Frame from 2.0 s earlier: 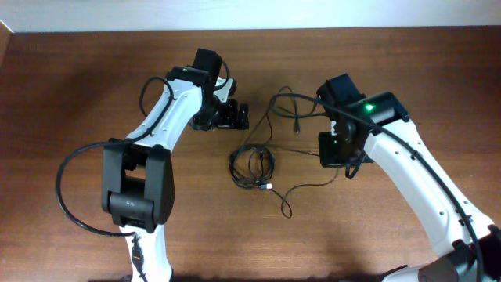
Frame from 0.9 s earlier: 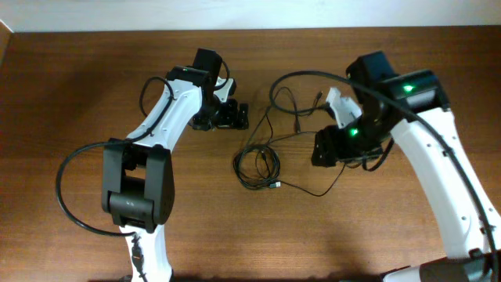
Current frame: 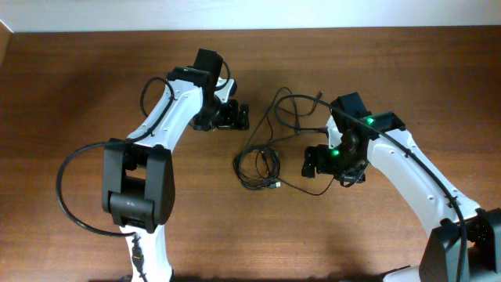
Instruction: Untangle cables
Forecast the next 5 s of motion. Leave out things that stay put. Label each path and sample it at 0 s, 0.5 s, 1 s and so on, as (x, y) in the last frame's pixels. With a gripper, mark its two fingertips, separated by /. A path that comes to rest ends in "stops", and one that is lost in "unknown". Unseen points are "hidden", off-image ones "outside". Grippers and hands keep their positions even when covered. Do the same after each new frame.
thin dark cable: (289, 161) (289, 161) (293, 158) (302, 162) (312, 168) stops
robot's left gripper: (216, 127)/(248, 127) (216, 127)/(249, 127) (216, 127)/(249, 127) (216, 127)/(249, 127) (233, 127)/(233, 127) (230, 132)/(233, 132) (233, 145)/(238, 146) (231, 154)/(238, 155) (228, 159)/(236, 160) (231, 158)/(237, 158) (233, 159)/(238, 160)
robot's right gripper: (304, 173)/(336, 177) (316, 183)/(341, 188) (341, 176)/(341, 176) (385, 175)/(390, 176) (331, 155)/(333, 155) (299, 164)/(306, 166) (284, 167)/(292, 169) (282, 167)/(290, 169) (279, 172)/(287, 173) stops

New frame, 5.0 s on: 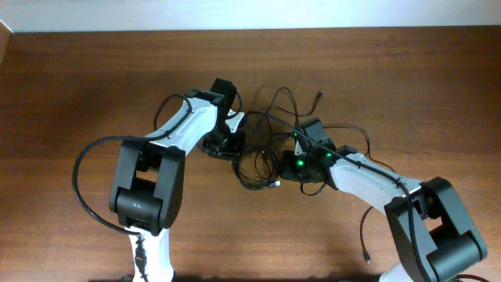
thin dark cable: (315, 169) (314, 169) (313, 168) (312, 168) (312, 168) (312, 168) (317, 169) (337, 172) (335, 172) stops
robot's left gripper: (233, 159)/(238, 160) (227, 159)/(231, 159) (222, 157)/(228, 157) (221, 157)/(229, 157) (221, 157)/(229, 157) (221, 157)/(229, 157) (221, 157)/(230, 157) (220, 157)/(230, 157) (216, 157)/(227, 157) stops
robot's right gripper: (278, 169)/(286, 170) (281, 172)/(289, 174) (272, 162)/(280, 164) (273, 161)/(279, 162) (272, 161)/(279, 161) (279, 162)/(285, 162) (320, 182)/(332, 182) (372, 180)/(387, 181) (375, 173)/(404, 178) (313, 160)/(339, 163) (271, 170)/(291, 164)

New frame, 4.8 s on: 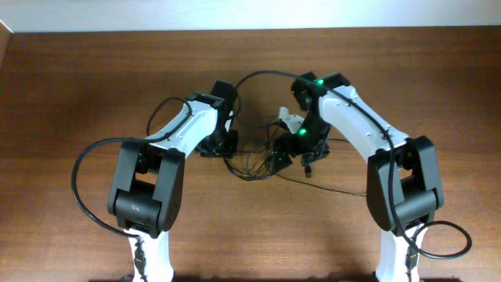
thin dark cable: (331, 172) (331, 172) (331, 172) (330, 174) (329, 174) (326, 171) (328, 179) (332, 189) (325, 191) (318, 191) (319, 193)
robot's right gripper: (277, 169)/(301, 164) (275, 164)/(291, 156) (272, 187)/(287, 178) (277, 187)/(283, 183) (275, 186)/(281, 182) (277, 181)/(277, 181) (299, 167)/(299, 167) (359, 175)/(359, 174) (351, 149)/(351, 149) (303, 167)/(304, 167) (285, 169)/(303, 166)

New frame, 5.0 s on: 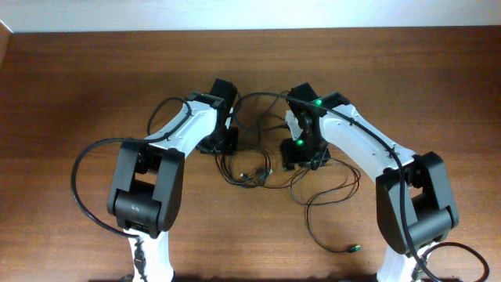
thin dark cable: (319, 193) (319, 190) (319, 190) (319, 191) (318, 191) (318, 173) (321, 168) (323, 177) (326, 170) (337, 157) (344, 157)
robot's right gripper: (285, 169)/(303, 166) (290, 143)/(325, 148) (274, 171)/(304, 181) (291, 183)/(292, 183) (288, 188)/(288, 188) (294, 154)/(294, 154) (310, 169)/(311, 169) (317, 179)/(317, 179) (325, 168)/(325, 168) (363, 141)/(363, 141) (386, 133)/(387, 133)

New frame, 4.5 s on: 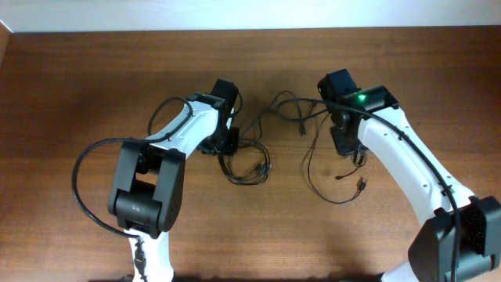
thin dark cable: (337, 157) (344, 157) (351, 156) (359, 156) (359, 157) (359, 159) (358, 162) stops
robot's right gripper: (363, 141)/(363, 141) (386, 133)/(387, 133) (388, 142)/(390, 141) (329, 166)/(349, 160) (323, 166)/(343, 162) (325, 173)/(342, 170) (340, 144)/(375, 145) (325, 157)/(346, 157) (331, 150)/(364, 148) (333, 142)/(366, 136) (345, 148)/(358, 148)

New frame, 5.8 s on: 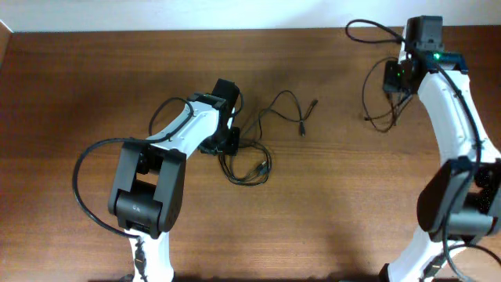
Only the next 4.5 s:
thin dark cable: (387, 102) (395, 116) stops
robot's right gripper: (402, 81)/(402, 81) (374, 101)/(411, 104) (353, 165)/(353, 165) (310, 188)/(310, 188) (315, 194)/(315, 194) (319, 192)/(319, 192) (302, 192)/(338, 188) (304, 188)/(339, 186) stops

